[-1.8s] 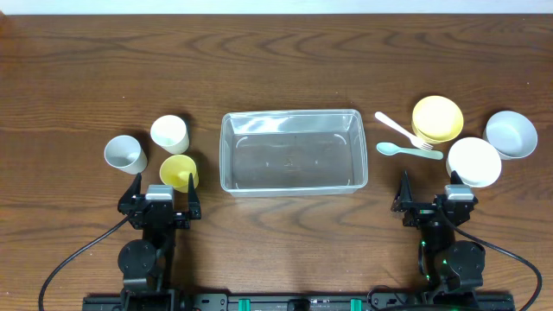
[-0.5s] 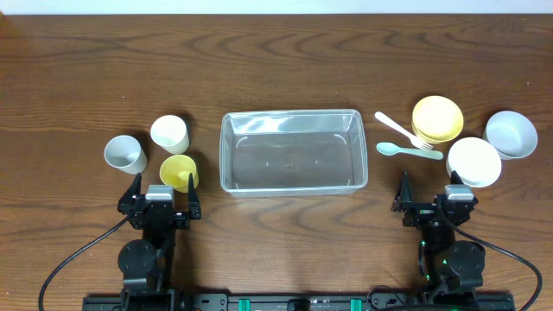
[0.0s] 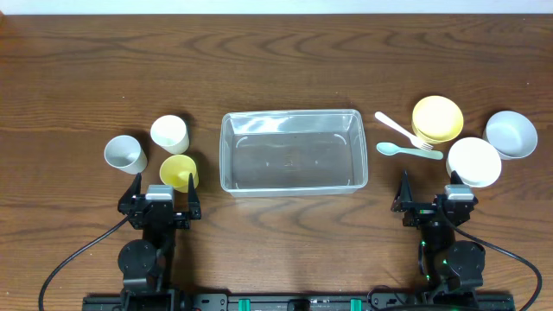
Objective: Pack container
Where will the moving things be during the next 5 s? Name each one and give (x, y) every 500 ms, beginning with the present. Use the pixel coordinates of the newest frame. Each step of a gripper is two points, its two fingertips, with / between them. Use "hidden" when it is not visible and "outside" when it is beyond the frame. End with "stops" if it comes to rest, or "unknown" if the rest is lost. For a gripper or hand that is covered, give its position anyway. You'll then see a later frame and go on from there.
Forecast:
yellow cup: (179, 173) (179, 173) (179, 173) (179, 173) (179, 173) (178, 175) (176, 177) (175, 174) (175, 169) hidden (244, 141)
robot's left gripper: (142, 174)/(189, 175) (142, 174)/(189, 175) (142, 174)/(189, 175) (145, 181)/(189, 178) (136, 164)/(184, 157) (160, 157)/(196, 151) (179, 175)/(204, 171) (192, 181)/(193, 181) (205, 133)/(206, 133) (259, 136)/(260, 136) (256, 145)/(261, 146)
robot's right gripper: (404, 172)/(452, 173) (404, 172)/(452, 173) (402, 171)/(449, 172) (397, 174)/(442, 175) (397, 151)/(445, 153) (386, 153)/(430, 154) (385, 160)/(429, 160) stops

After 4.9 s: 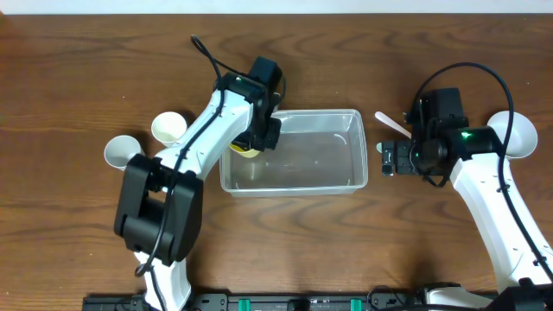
white cup: (170, 131) hidden hidden (169, 132) (166, 133) hidden (243, 174) (246, 173) (252, 173) (257, 173) (259, 173)
robot's left gripper: (260, 144)/(261, 145) (244, 141)/(263, 146) (162, 94)/(197, 95) (172, 133)/(199, 130) (186, 142)/(187, 141) (224, 133)/(225, 133) (260, 169)/(260, 170) (246, 176)/(255, 179) (231, 134)/(253, 140) (138, 119)/(167, 116) (111, 125)/(139, 118)

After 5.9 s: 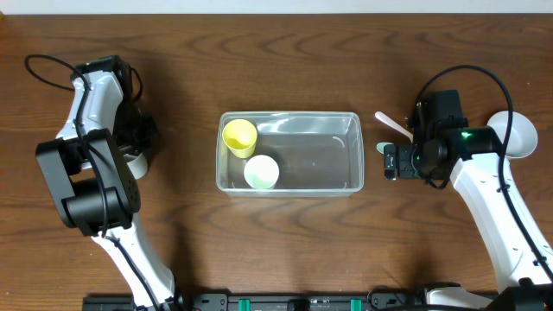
grey cup: (128, 160) hidden hidden hidden (244, 136) hidden (242, 136) stops
robot's left gripper: (145, 156)/(146, 155) (160, 125)/(161, 125) (233, 106)/(234, 107) (240, 121)/(250, 123) (237, 119)/(251, 122) (290, 138)/(305, 146) (293, 152)/(306, 160) (205, 95)/(223, 97) (136, 98)/(157, 92) (139, 100)/(160, 94) (139, 102)/(160, 96)
robot's right gripper: (389, 166)/(434, 166) (389, 165)/(434, 165) (389, 165)/(434, 165) (389, 165)/(434, 165) (389, 165)/(434, 166) (389, 166)/(434, 166) (388, 157)/(433, 158) (405, 112)/(455, 113) (405, 124)/(448, 124) (402, 128)/(426, 127) (412, 123)/(416, 123)

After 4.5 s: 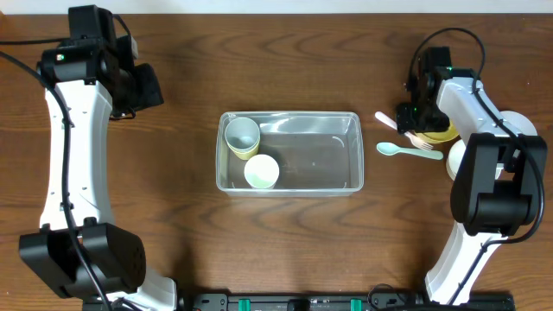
yellow cup: (243, 142) (243, 142) (243, 142) (244, 141) (250, 140) (255, 139) (260, 137) stops
white cup: (261, 172) (261, 172) (261, 172) (263, 171) (271, 168) (279, 165) (285, 162) stops
grey cup: (242, 136) (242, 136) (242, 136) (243, 135) (249, 134) (255, 132) (259, 130) stops
clear plastic container: (289, 154) (289, 154) (289, 154) (291, 153) (298, 149) (305, 145) (311, 142) stops
yellow bowl: (437, 119) (439, 115) (441, 111) (409, 83) (383, 104) (356, 124) (334, 141) stops
robot's right gripper: (402, 128)/(426, 127) (412, 123)/(416, 123) (418, 108)/(418, 108) (353, 91)/(353, 91) (305, 145)/(305, 145) (328, 136)/(331, 134) (322, 139)/(340, 129) (337, 123)/(362, 115) (452, 111)/(486, 125) (439, 154)/(464, 166) (438, 162)/(455, 171)

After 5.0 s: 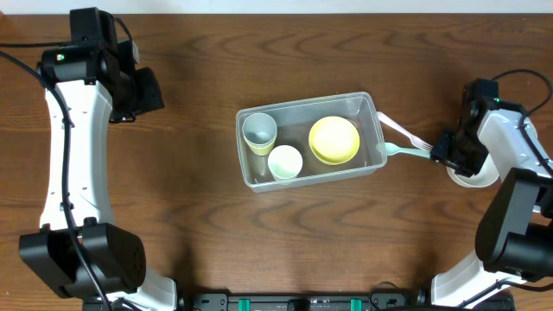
white bowl: (473, 162) (470, 181) (460, 132) hidden (335, 140) stops
grey bowl: (510, 135) (510, 135) (510, 135) (510, 135) (510, 135) (510, 135) (510, 135) (503, 131) (491, 126) (480, 120) (414, 128)
robot's right gripper: (438, 162)/(455, 171) (446, 168)/(446, 168) (444, 131)/(444, 131) (340, 117)/(340, 117) (318, 144)/(332, 134) (408, 101)/(443, 101) (472, 123)/(504, 136) (472, 142)/(493, 151) (480, 148)/(480, 148) (452, 98)/(452, 98) (332, 110)/(332, 110)

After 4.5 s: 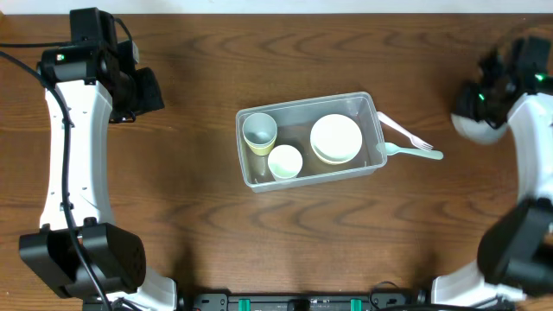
grey bowl: (480, 120) (414, 128) (348, 137) (335, 138) stops
robot's right gripper: (452, 98)/(452, 98) (332, 110)/(332, 110) (318, 131)/(327, 125) (374, 96)/(404, 91) (431, 99)/(468, 94) (407, 132)/(437, 124) (399, 136)/(427, 128) (398, 133)/(426, 126) (405, 131)/(419, 128) (408, 131)/(416, 129) (410, 131)/(414, 130)

